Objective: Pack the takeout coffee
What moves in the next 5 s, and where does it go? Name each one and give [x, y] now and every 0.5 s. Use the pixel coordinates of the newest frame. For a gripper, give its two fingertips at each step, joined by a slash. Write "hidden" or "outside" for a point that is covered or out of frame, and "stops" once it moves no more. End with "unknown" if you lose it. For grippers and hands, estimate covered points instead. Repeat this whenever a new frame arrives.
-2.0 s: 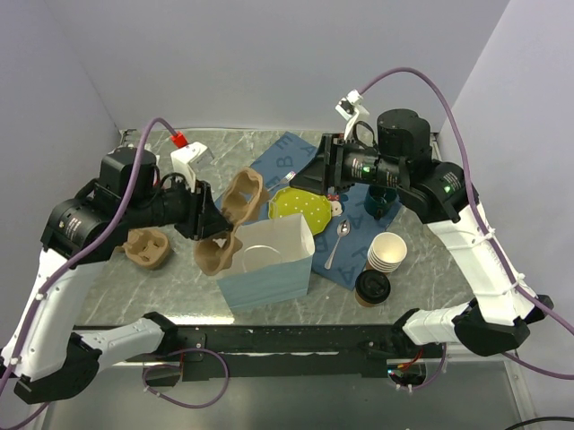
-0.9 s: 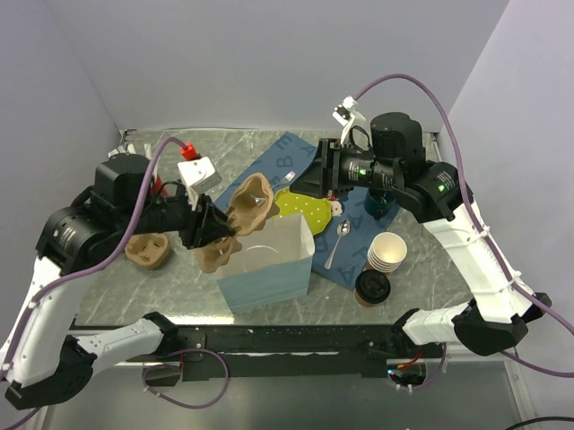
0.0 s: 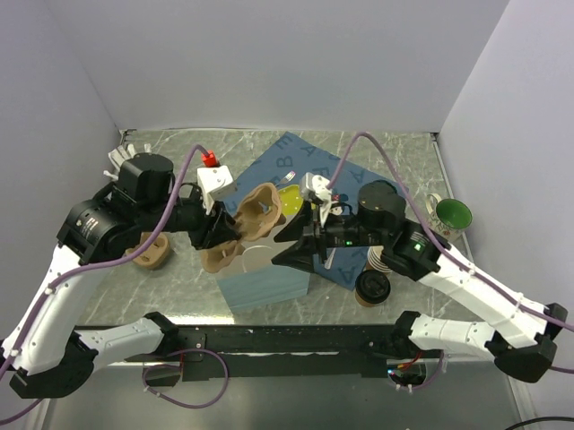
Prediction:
brown pulp cup carrier: [243, 228] [243, 232] [246, 231] [251, 230] [252, 235] [252, 241] [252, 243] stops
robot's left gripper: [235, 225]/[240, 235] [236, 231]/[240, 240] [239, 228]/[242, 238] [246, 227]/[249, 236] [246, 230]/[249, 240] [247, 235]/[250, 244] [249, 243]/[252, 251] [251, 242]/[254, 251] [243, 220]/[257, 246] [207, 210]/[230, 222] [210, 248]/[227, 248]
robot's right gripper: [271, 259]/[274, 238] [263, 257]/[263, 249] [264, 262]/[264, 262] [263, 264]/[263, 264] [262, 265]/[262, 265] [263, 266]/[263, 266] [264, 265]/[264, 265] [264, 265]/[264, 265] [266, 265]/[266, 265] [267, 266]/[267, 266] [269, 276]/[269, 276]

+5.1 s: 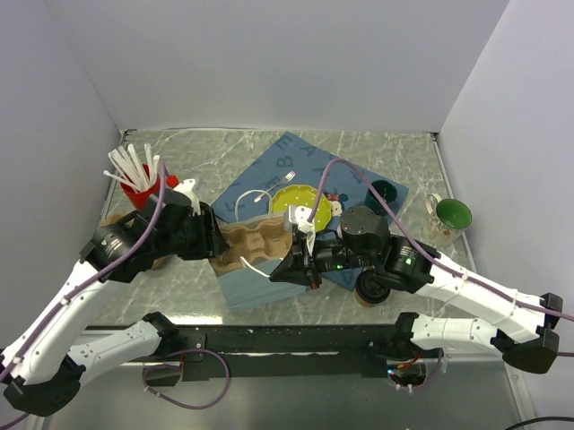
robot's left gripper: [211, 248]/[228, 247] [210, 247]/[238, 247] [203, 238]/[233, 239] [185, 224]/[214, 220] [177, 224]/[205, 216] [174, 227]/[202, 218] [172, 229]/[200, 220] [172, 232]/[200, 224] [179, 233]/[205, 226] [187, 231]/[211, 224] [190, 230]/[213, 223]
robot's right gripper: [269, 277]/[269, 277] [270, 274]/[271, 272] [271, 251]/[276, 244] [258, 235]/[275, 230] [243, 242]/[265, 236] [243, 244]/[268, 237] [247, 246]/[264, 240] [251, 244]/[262, 240] [254, 246]/[265, 242] [257, 247]/[268, 244] [258, 248]/[269, 244]

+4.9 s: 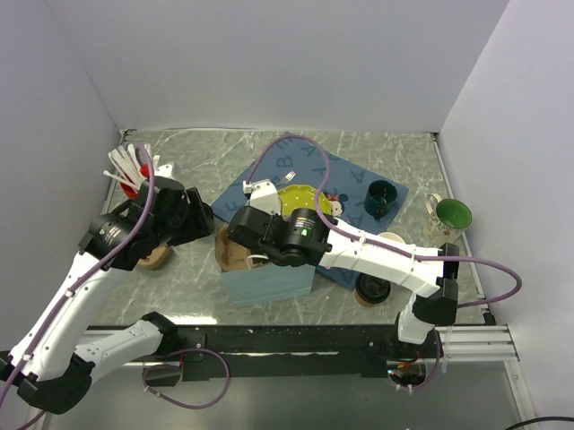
robot's left gripper: [189, 232]/[212, 225] [196, 230]/[215, 224] [198, 231]/[216, 226] [195, 230]/[214, 225] [194, 232]/[215, 226] [189, 234]/[212, 227] [188, 242]/[214, 235] [198, 243]/[220, 238] [217, 244]/[218, 244] [207, 250]/[227, 245] [216, 249]/[216, 249]
robot's right gripper: [258, 248]/[269, 244] [258, 247]/[269, 244] [259, 248]/[270, 244] [263, 249]/[273, 245] [262, 251]/[273, 247] [261, 253]/[271, 250] [253, 252]/[276, 243] [259, 239]/[283, 231] [324, 232]/[347, 228] [312, 235]/[331, 230] [310, 238]/[310, 238]

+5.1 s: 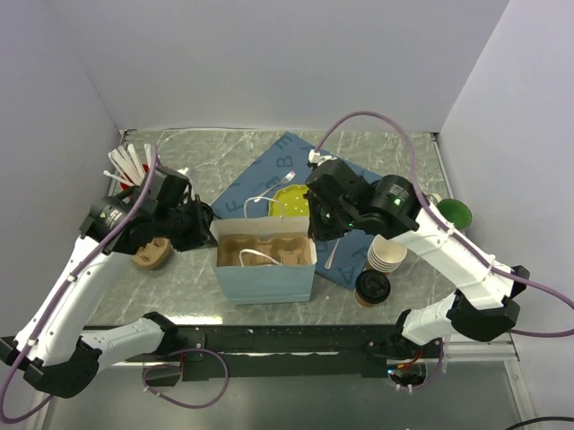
brown pulp cup carrier: [264, 254] [262, 254] [263, 266] [264, 266] [252, 256] [253, 257] [257, 257] [257, 261] stops
light blue paper bag: [264, 261] [262, 261] [263, 265] [264, 265] [253, 254] [253, 254] [257, 253] stops
robot's left gripper: [216, 244]/[216, 244] [209, 239]/[225, 234] [204, 249]/[224, 242] [215, 251]/[215, 251] [200, 246]/[225, 237] [203, 247]/[216, 243] [210, 246]/[211, 245] [208, 235]/[208, 235] [197, 244]/[218, 234] [196, 246]/[221, 237] [190, 237]/[215, 228]
robot's right gripper: [310, 233]/[310, 233] [311, 233]/[315, 232] [308, 228]/[322, 226] [318, 222]/[333, 221] [328, 234]/[343, 233] [301, 228]/[316, 226] [303, 228]/[303, 228] [306, 216]/[306, 216] [306, 224]/[311, 223] [304, 220]/[316, 218] [330, 215]/[343, 213]

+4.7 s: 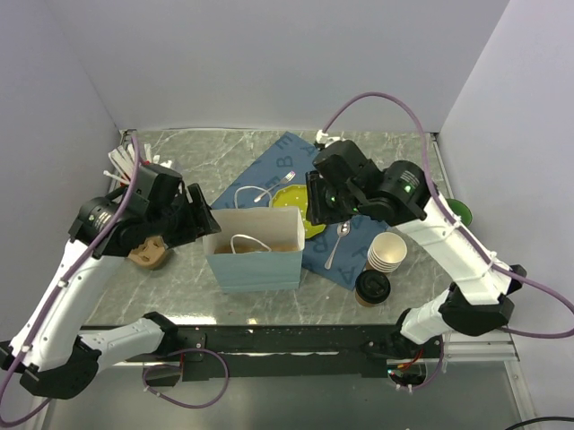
robot's left gripper: [193, 238]/[218, 229] [190, 238]/[213, 230] [201, 236]/[203, 235] [199, 233]/[201, 233] [189, 236]/[210, 231] stops
robot's right gripper: [309, 216]/[321, 213] [345, 219]/[357, 218] [357, 244]/[369, 244] [370, 251]/[387, 256] [365, 274]/[390, 284] [366, 275]/[392, 286] [363, 276]/[388, 288] [361, 276]/[391, 289] [361, 274]/[390, 287] [361, 275]/[388, 287] [362, 279]/[387, 289]

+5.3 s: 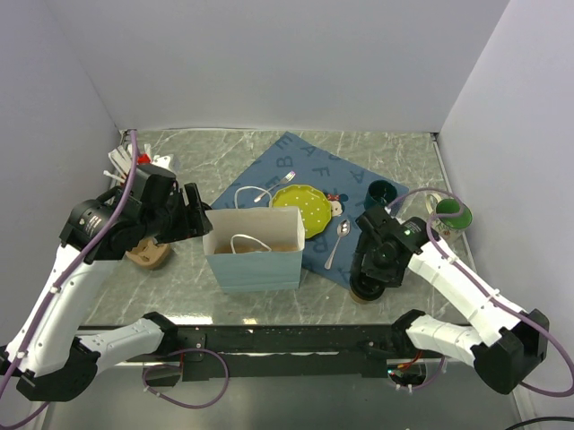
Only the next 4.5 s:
brown pulp cup carrier: [257, 263] [257, 263] [257, 263] [257, 262] [262, 257] [261, 263] [258, 271] [257, 276] [257, 281] [258, 281]
light blue paper bag: [256, 250] [256, 250] [256, 250] [257, 250] [262, 249] [264, 257] [259, 262] [258, 268] [257, 274] [259, 276]
brown coffee cup with black lid: [367, 285] [353, 259] [341, 205] [317, 197] [292, 220] [272, 245] hidden hidden hidden hidden
robot's left gripper: [183, 232]/[210, 227] [194, 236]/[210, 233] [207, 226]/[213, 225] [206, 221]/[216, 220] [217, 216]/[217, 216] [216, 232]/[216, 232] [208, 238]/[219, 239] [188, 258]/[209, 257] [193, 272]/[209, 271] [212, 266]/[212, 266]
robot's right gripper: [357, 277]/[382, 284] [345, 253]/[372, 256] [344, 200]/[372, 192] [328, 204]/[349, 185] [306, 229]/[320, 202] [277, 258]/[288, 227] [273, 270]/[281, 241] [270, 289]/[277, 259] stops

